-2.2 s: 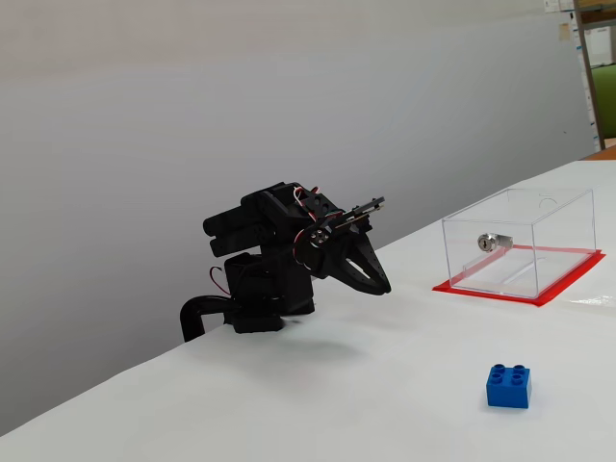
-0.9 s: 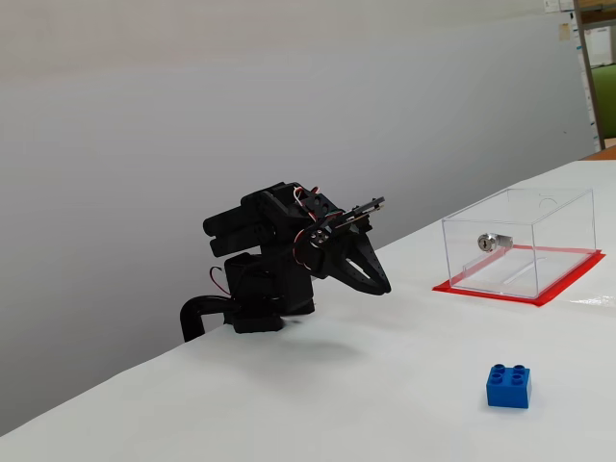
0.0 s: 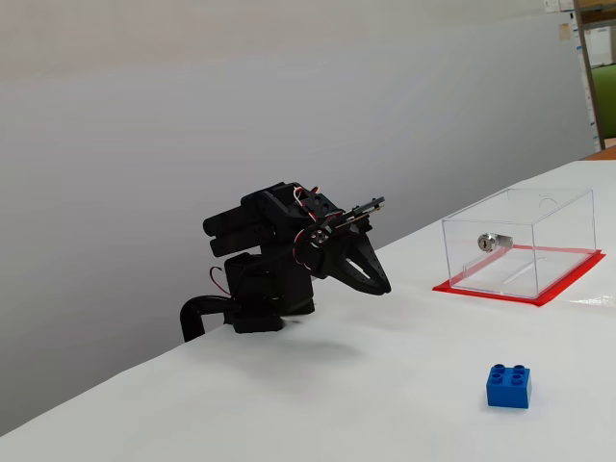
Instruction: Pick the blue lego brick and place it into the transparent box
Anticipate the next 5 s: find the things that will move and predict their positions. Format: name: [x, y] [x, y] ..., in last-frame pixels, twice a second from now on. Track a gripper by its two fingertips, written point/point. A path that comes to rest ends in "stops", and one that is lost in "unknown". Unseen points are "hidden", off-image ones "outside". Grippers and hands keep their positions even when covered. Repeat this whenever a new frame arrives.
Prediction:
black robot gripper: [382, 293]/[389, 290] [382, 293]/[389, 290] [382, 293]/[389, 290] [382, 293]/[389, 290] [382, 293]/[389, 290] [383, 293]/[389, 290] [380, 284]/[387, 281] [377, 272]/[385, 269] [393, 259]/[401, 256] [429, 241]/[436, 238] [451, 217]/[458, 214]

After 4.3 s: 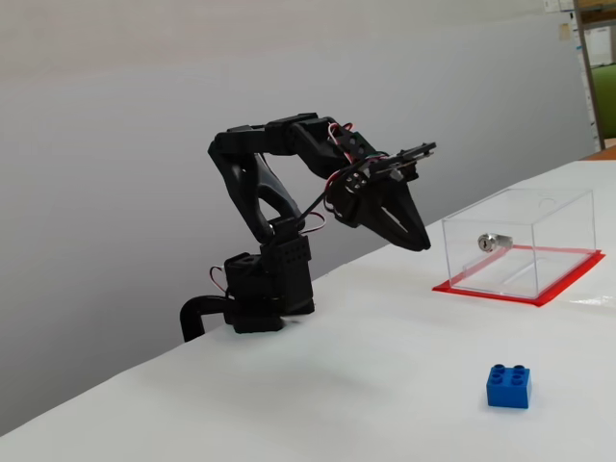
black robot gripper: [422, 249]/[428, 246] [444, 225]/[450, 222] [466, 200]/[473, 197] [471, 208]/[480, 203] [445, 251]/[454, 247] [453, 285]/[468, 276] [461, 318]/[482, 305] [469, 351]/[496, 334] [459, 346]/[501, 325] [469, 365]/[511, 343] [475, 388]/[516, 364]

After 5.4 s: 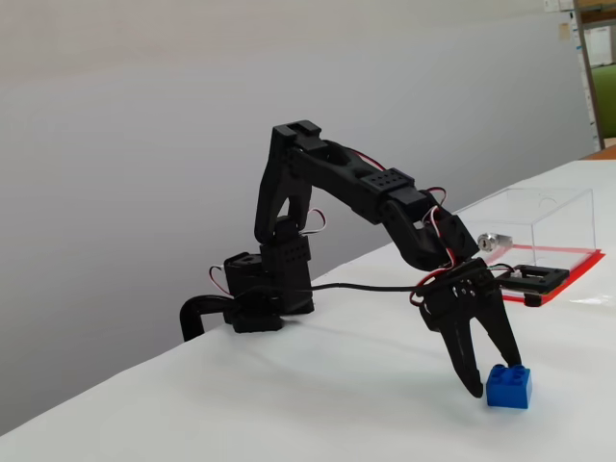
blue lego brick: [508, 386] [509, 388] [510, 388] [516, 361] [521, 334] [505, 262] [473, 160] [475, 120] [485, 96] [498, 119] [510, 142]
black robot gripper: [479, 397]/[518, 372] [484, 412]/[521, 381] [489, 414]/[525, 381] [503, 385]/[530, 354] [518, 356]/[535, 327] [506, 279]/[517, 255] [476, 169]/[484, 152] [482, 125]/[485, 115] [497, 98]/[495, 93] [511, 122]/[508, 116] [526, 146]/[522, 139]

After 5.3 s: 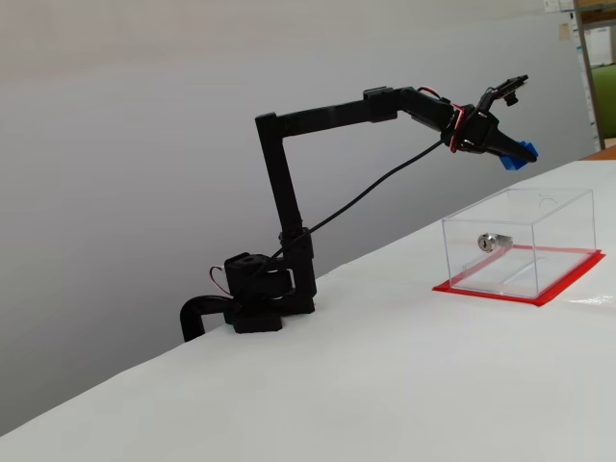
blue lego brick: [518, 156] [513, 196] [509, 236] [505, 268] stops
black robot gripper: [535, 160]/[530, 153] [537, 160]/[527, 154] [538, 160]/[524, 155] [535, 159]/[518, 154] [513, 148]/[502, 144] [491, 138]/[485, 135] [459, 139]/[458, 136] [409, 165]/[414, 162] [382, 205]/[389, 202] [384, 255]/[390, 252] [384, 278]/[390, 275]

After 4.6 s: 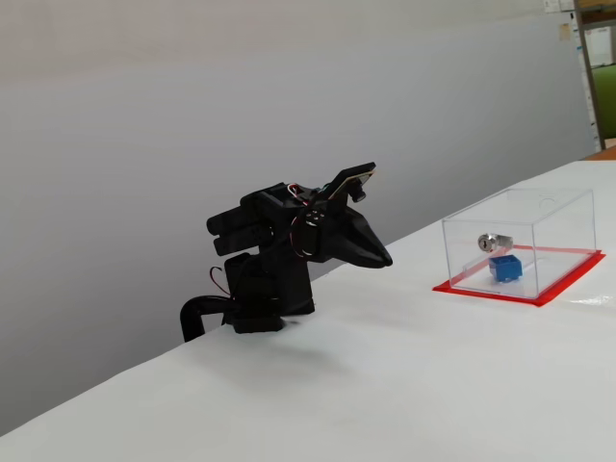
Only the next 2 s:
black robot gripper: [385, 266]/[392, 263] [384, 281]/[390, 278] [383, 294]/[389, 291] stops

